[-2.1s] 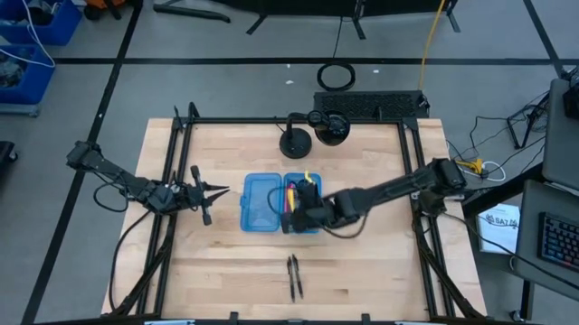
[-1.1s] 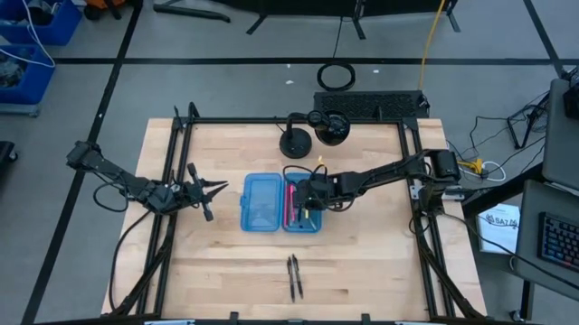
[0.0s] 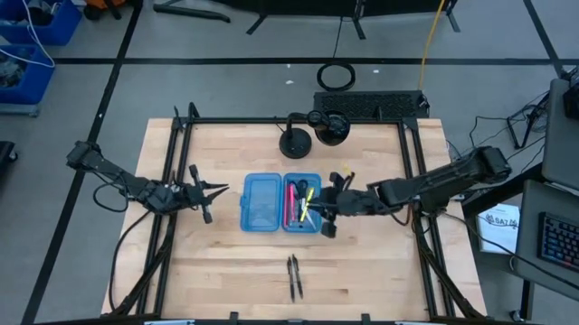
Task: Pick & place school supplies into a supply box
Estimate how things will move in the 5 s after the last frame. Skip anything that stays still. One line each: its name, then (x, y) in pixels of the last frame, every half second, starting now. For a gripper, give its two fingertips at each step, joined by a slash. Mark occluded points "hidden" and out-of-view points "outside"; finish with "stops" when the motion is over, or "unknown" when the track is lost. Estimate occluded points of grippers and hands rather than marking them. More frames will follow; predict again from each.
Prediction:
robot's left gripper: (229, 185)/(230, 187) (230, 216)/(230, 219) (243, 247)/(243, 247) (271, 267)/(271, 267) (292, 270)/(292, 270) (291, 281)/(291, 281) (285, 284)/(286, 284) (283, 277)/(293, 282) (284, 276)/(293, 281) (280, 280)/(289, 284) (273, 280)/(275, 281)
robot's right gripper: (306, 204)/(307, 201) (316, 223)/(316, 223) (326, 229)/(326, 229) (349, 230)/(349, 230) (359, 226)/(359, 226) (361, 221)/(361, 221) stops

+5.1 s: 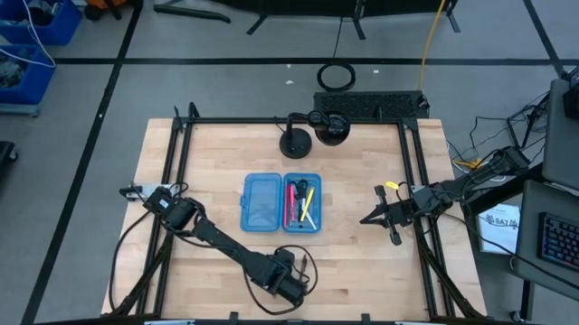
black pen: hidden hidden (295, 247) (277, 205) (264, 174) (282, 177) (292, 201) (293, 208) stops
robot's left gripper: (274, 280)/(275, 280) (282, 264)/(283, 264) (291, 248)/(292, 248) (279, 215)/(280, 216) (248, 155)/(249, 155) (286, 181)/(287, 181) (299, 190)/(299, 190) (297, 188)/(297, 188) (295, 189)/(295, 189) (304, 199)/(304, 199) (267, 191)/(267, 191)

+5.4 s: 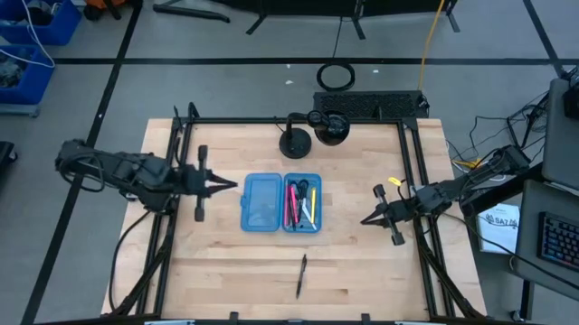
black pen: (301, 276) (301, 276) (301, 276) (301, 276) (301, 276) (301, 276) (301, 276) (303, 276) (314, 277) (324, 277) (327, 274)
robot's left gripper: (240, 184)/(240, 184) (238, 206)/(238, 206) (238, 198)/(238, 198) (237, 192)/(237, 193) (238, 193)/(238, 195) stops
robot's right gripper: (362, 222)/(362, 222) (362, 218)/(362, 218) (335, 218)/(335, 218) (301, 257)/(301, 257) (294, 277)/(294, 277) (291, 279)/(295, 278) (298, 274)/(307, 273) (305, 280)/(314, 278) (327, 272)/(333, 270) (330, 267)/(333, 264) (318, 261)/(325, 256)

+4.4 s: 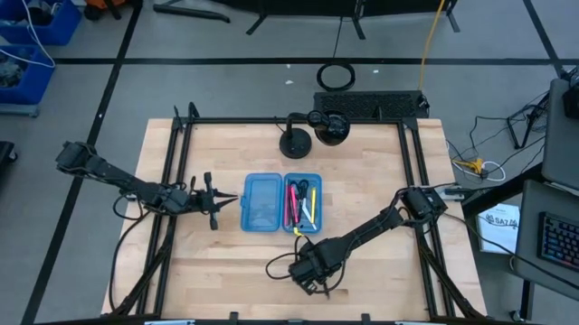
black pen: (324, 277) (327, 274) (326, 274) (324, 274) (322, 274) (319, 267) (313, 244) (307, 225) (303, 208) (306, 203) (307, 202)
robot's right gripper: (330, 267)/(333, 264) (320, 263)/(325, 258) (317, 278)/(325, 275) (325, 282)/(333, 279) (335, 281)/(341, 277) (333, 278)/(334, 277) (309, 245)/(311, 245) (299, 219)/(301, 219) (302, 200)/(303, 200) (308, 206)/(309, 206) (312, 205)/(313, 205)

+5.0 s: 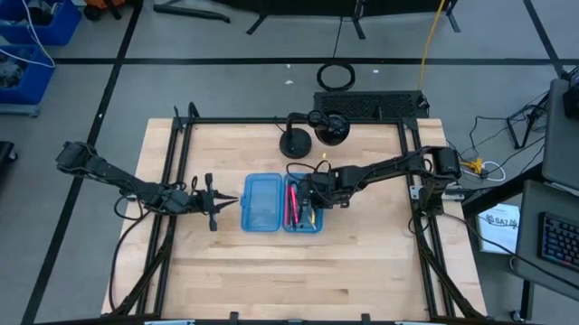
robot's left gripper: (238, 199)/(238, 200) (238, 200)/(238, 202) (238, 200)/(238, 202) (239, 198)/(239, 200) (237, 201)/(237, 201) (241, 192)/(241, 192) (235, 181)/(235, 181) (229, 190)/(229, 190) (227, 188)/(227, 188) stops
robot's right gripper: (312, 206)/(313, 206) (303, 204)/(309, 205) (312, 210)/(318, 207) (307, 208)/(309, 204) (328, 227)/(328, 227) (348, 198)/(348, 198) (353, 200)/(353, 200) (359, 203)/(359, 203) (363, 194)/(363, 194) stops

